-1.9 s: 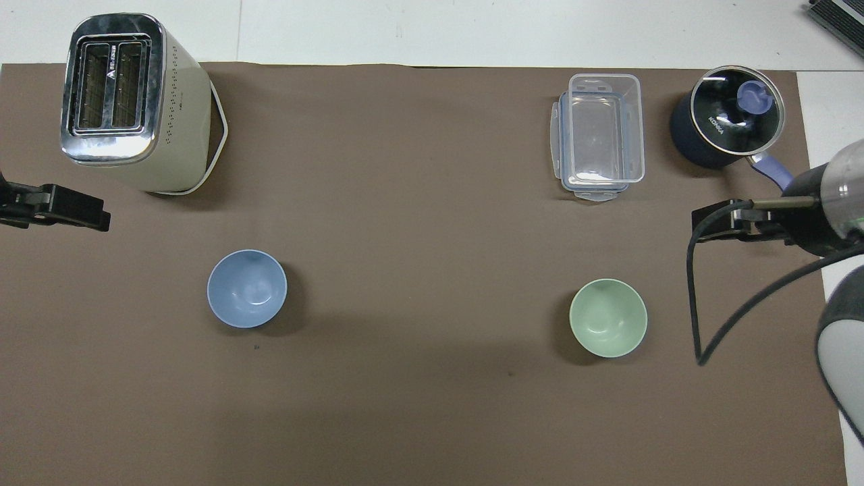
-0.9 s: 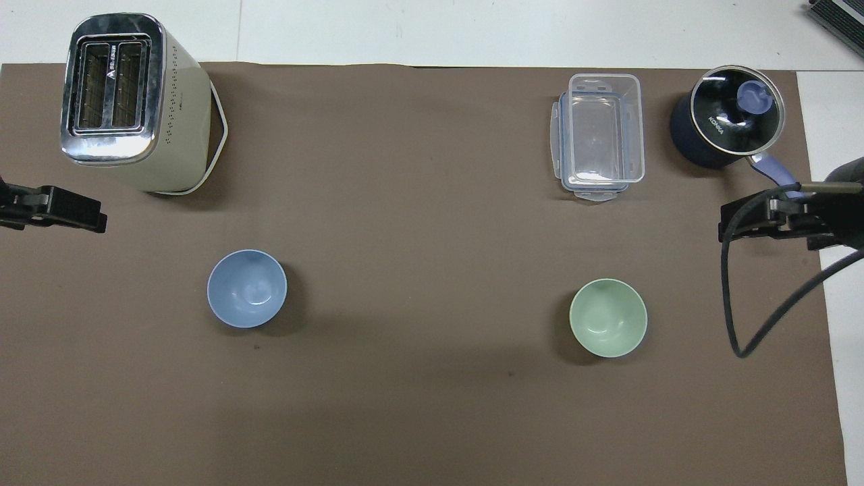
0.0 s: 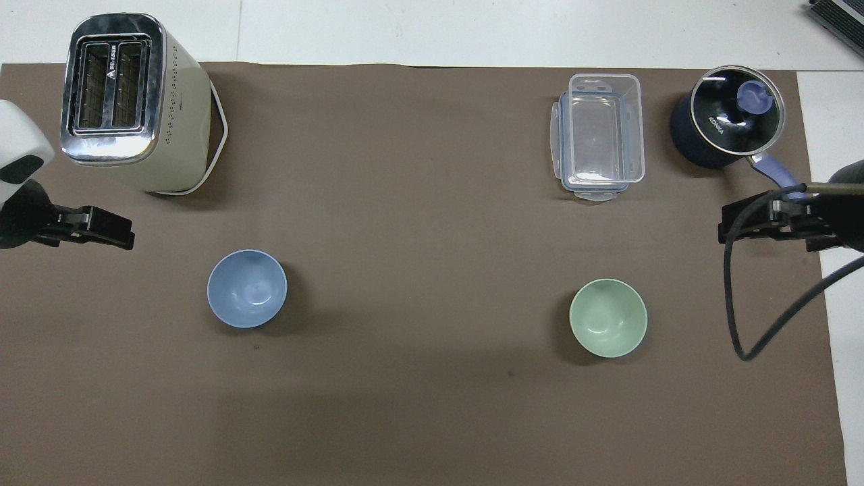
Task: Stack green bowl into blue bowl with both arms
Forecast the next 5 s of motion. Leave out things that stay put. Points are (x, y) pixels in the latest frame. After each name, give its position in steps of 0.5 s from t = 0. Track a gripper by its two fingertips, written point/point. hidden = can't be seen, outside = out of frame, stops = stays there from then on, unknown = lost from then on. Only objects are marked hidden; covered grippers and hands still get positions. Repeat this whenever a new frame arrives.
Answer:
blue bowl: (247, 289) (247, 289) (247, 289) (247, 289) (247, 289) (255, 273) (251, 266) (223, 248) (234, 251) (344, 275) (384, 306)
robot's left gripper: (144, 244)/(79, 243) (181, 252)/(123, 250) (208, 259)/(155, 257) (236, 265)/(187, 262) (232, 271)/(217, 270) (225, 266)/(221, 266) (207, 251)/(204, 251) (189, 242)/(185, 242) (241, 251)/(237, 251) (322, 270)/(319, 270) (359, 295)/(356, 294)

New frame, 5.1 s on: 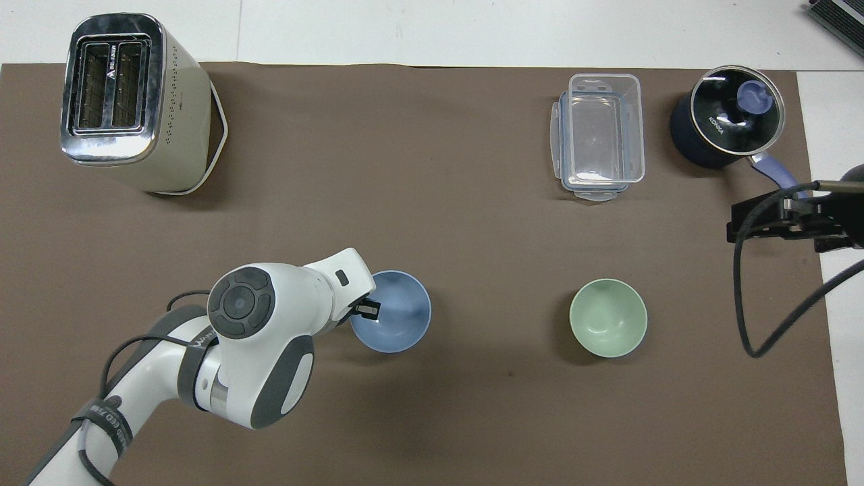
robot's left gripper: (360, 299)/(357, 298) (367, 306)/(352, 302) (357, 284)/(308, 277) (293, 233)/(240, 234) (170, 207)/(107, 211) (98, 221)/(28, 223) (88, 221)/(15, 223) stops
robot's right gripper: (819, 235)/(733, 227) (819, 235)/(734, 227) (822, 235)/(736, 227) (827, 235)/(741, 226) (824, 237)/(740, 227) (790, 240)/(716, 233) (731, 262)/(669, 258) (679, 274)/(624, 275) (667, 286)/(616, 287) (660, 296)/(611, 297) (663, 305)/(620, 309)

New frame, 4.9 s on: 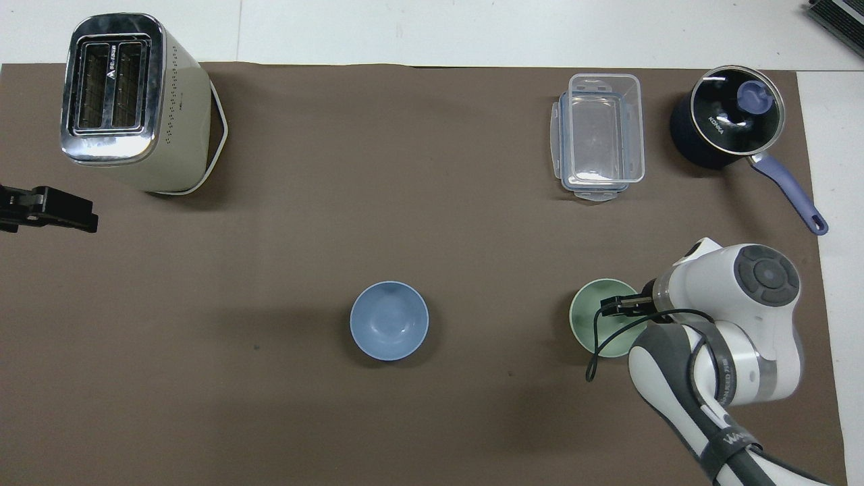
green bowl: (607, 317) (607, 317) (607, 317) (590, 319) (537, 313) (468, 328) (400, 331) (390, 324) stops
robot's right gripper: (662, 304)/(617, 308) (652, 306)/(619, 310) (644, 307)/(622, 310) (625, 312)/(623, 312) (588, 303)/(586, 303) (492, 330)/(490, 330) (439, 335)/(437, 335) (434, 316)/(432, 316) (433, 317)/(431, 317) (434, 317)/(429, 317) (447, 316)/(413, 314)

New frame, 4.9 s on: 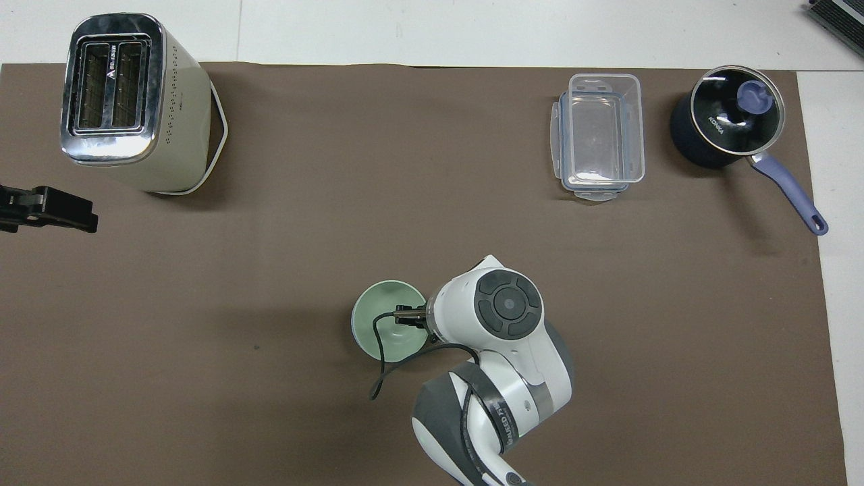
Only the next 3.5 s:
robot's right gripper: (447, 317)/(414, 315) (461, 299)/(420, 296) (597, 262)/(537, 254) (737, 225)/(659, 215) (795, 216)/(711, 208) (802, 233)/(718, 225) stops

